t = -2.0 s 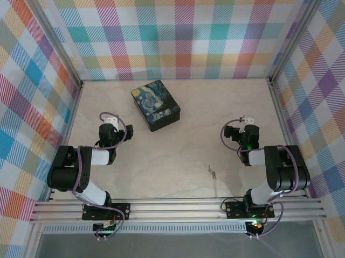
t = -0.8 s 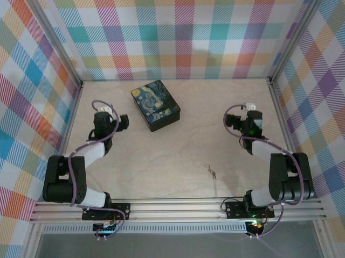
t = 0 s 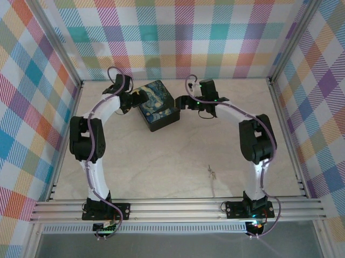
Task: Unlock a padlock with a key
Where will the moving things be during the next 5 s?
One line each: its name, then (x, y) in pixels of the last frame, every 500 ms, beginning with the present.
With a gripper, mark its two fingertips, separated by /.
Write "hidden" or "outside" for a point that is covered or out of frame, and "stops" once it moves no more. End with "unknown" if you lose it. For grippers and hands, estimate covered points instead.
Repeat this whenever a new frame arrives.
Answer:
Starry Night tin box: (155, 106) (157, 108) (158, 111) (158, 121) (158, 122) (163, 120) (172, 117) stops
small silver padlock: hidden hidden hidden (163, 138) (161, 138) (167, 136) (174, 133) stops
robot's left gripper: (132, 105)/(147, 99) (141, 105)/(154, 100) (146, 102)/(158, 99) (154, 100)/(167, 98) (124, 111)/(138, 106) (140, 126)/(153, 122) (151, 118)/(163, 115) (142, 118)/(157, 116) (124, 120)/(139, 118) (138, 147)/(152, 144) (138, 145)/(152, 143)
robot's right gripper: (177, 102)/(189, 101) (171, 103)/(180, 102) (164, 124)/(173, 122) (144, 138)/(153, 133) (173, 114)/(184, 112) (177, 120)/(187, 119) (188, 119)/(198, 120) (197, 121)/(209, 122) (210, 156)/(217, 158) (209, 165)/(214, 166) (210, 168)/(214, 169)

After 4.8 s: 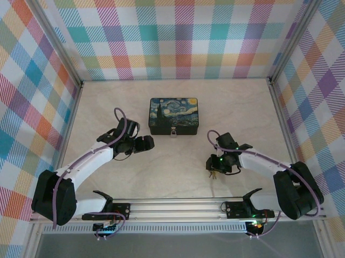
small keys on a ring: (212, 172) (210, 172) (207, 171) (202, 166) (193, 158) (186, 152) (181, 153) (176, 157) stops
robot's left gripper: (138, 146)/(152, 144) (138, 145)/(152, 143) (138, 145)/(152, 143) (146, 143)/(159, 141) (168, 146)/(177, 144) (177, 146)/(183, 145) (180, 146)/(184, 145) (182, 143)/(184, 143) (177, 142)/(180, 141) (154, 133)/(158, 131) (151, 136)/(155, 135)
robot's right gripper: (209, 168)/(214, 168) (210, 168)/(214, 169) (207, 166)/(208, 166) (204, 163)/(204, 163) (195, 157)/(195, 157) (186, 148)/(186, 148) (183, 147)/(183, 147) (183, 145)/(183, 145) (185, 145)/(188, 146) (178, 157)/(183, 157) (176, 156)/(180, 156)

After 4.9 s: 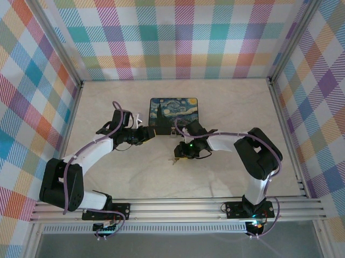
robot's left gripper: (152, 136)/(156, 134) (151, 137)/(155, 135) (150, 139)/(154, 137) (149, 139)/(154, 137) (153, 142)/(157, 141) (157, 148)/(161, 147) (164, 151)/(169, 150) (165, 157)/(167, 157) (166, 155)/(169, 155) (168, 159)/(171, 160) (170, 157)/(173, 158)
robot's right gripper: (176, 156)/(180, 156) (177, 156)/(179, 156) (176, 158)/(181, 158) (177, 159)/(181, 159) (173, 158)/(174, 158) stops

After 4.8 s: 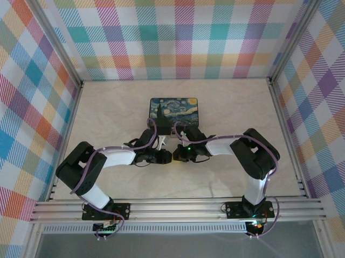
small keys on a ring: (171, 157) (172, 153) (174, 149) (176, 145) (177, 141) stops
robot's left gripper: (169, 158)/(173, 159) (172, 157)/(173, 158) (172, 157)/(172, 157) (176, 144)/(176, 144) (177, 139)/(177, 139) (177, 140)/(177, 140) (176, 140)/(176, 140) (176, 141)/(176, 141) (175, 141)/(175, 141) (170, 138)/(175, 139) (174, 139)/(176, 140)
robot's right gripper: (174, 158)/(174, 158) (174, 158)/(174, 158) (179, 155)/(180, 155) (185, 141)/(188, 143) (183, 133)/(185, 134) (181, 128)/(183, 129) (180, 131)/(182, 132) (177, 133)/(178, 134) (177, 132)/(177, 132) (178, 132)/(178, 132) (176, 135)/(176, 135)

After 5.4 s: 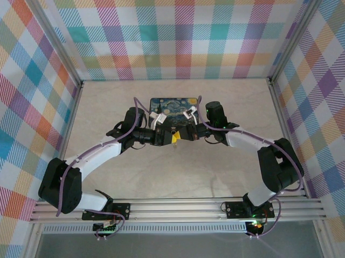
small keys on a ring: (175, 142) (175, 142) (175, 141) (174, 134) (173, 129) (172, 127) (170, 125) stops
robot's left gripper: (175, 139)/(176, 139) (175, 139)/(176, 140) (175, 140)/(175, 140) (174, 135)/(174, 135) (172, 124)/(172, 124) (171, 121)/(171, 121) (169, 120)/(169, 120) stops
robot's right gripper: (174, 136)/(174, 136) (173, 134)/(173, 134) (172, 134)/(172, 134) (176, 128)/(178, 128) (180, 122)/(182, 124) (175, 123)/(177, 126) (171, 119)/(172, 122) (171, 118)/(172, 121) stops

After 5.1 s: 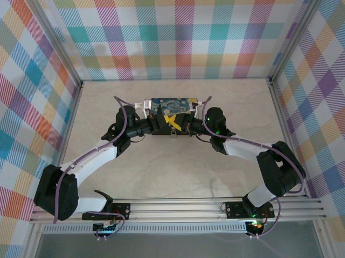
robot's right gripper: (171, 118)/(171, 119) (172, 119)/(172, 119) (174, 124)/(174, 124) (173, 129)/(173, 129) (171, 129)/(171, 129) (171, 129)/(171, 129) (170, 127)/(170, 127) (168, 125)/(168, 125) (166, 121)/(167, 122) stops

